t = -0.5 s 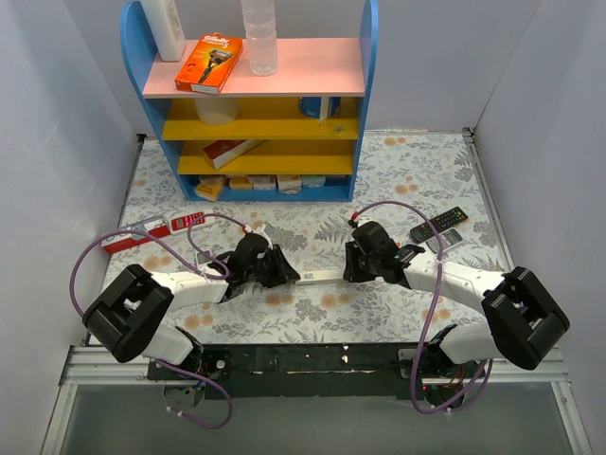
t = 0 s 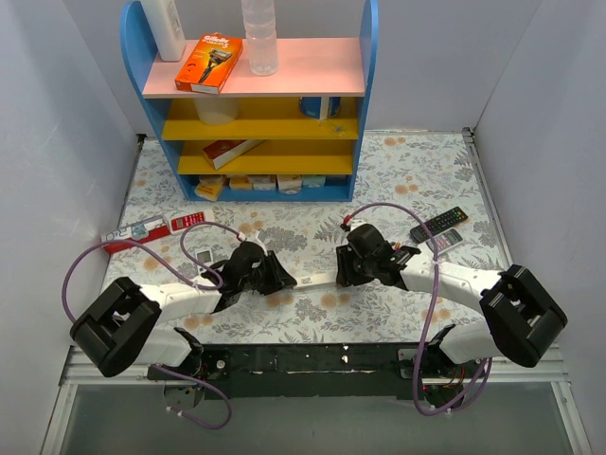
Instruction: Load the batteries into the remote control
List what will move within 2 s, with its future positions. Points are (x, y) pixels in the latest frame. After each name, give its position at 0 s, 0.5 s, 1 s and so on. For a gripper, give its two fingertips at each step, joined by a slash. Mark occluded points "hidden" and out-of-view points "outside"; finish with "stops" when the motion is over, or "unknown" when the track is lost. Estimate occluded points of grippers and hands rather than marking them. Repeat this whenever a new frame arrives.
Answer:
robot's left gripper: (293, 283)/(296, 281) (267, 275)/(293, 266) (200, 226)/(231, 215) (157, 238)/(187, 227) (154, 238)/(186, 227)
robot's right gripper: (337, 280)/(347, 278) (354, 252)/(383, 247) (414, 225)/(450, 227) (436, 230)/(472, 234) (438, 231)/(474, 235)

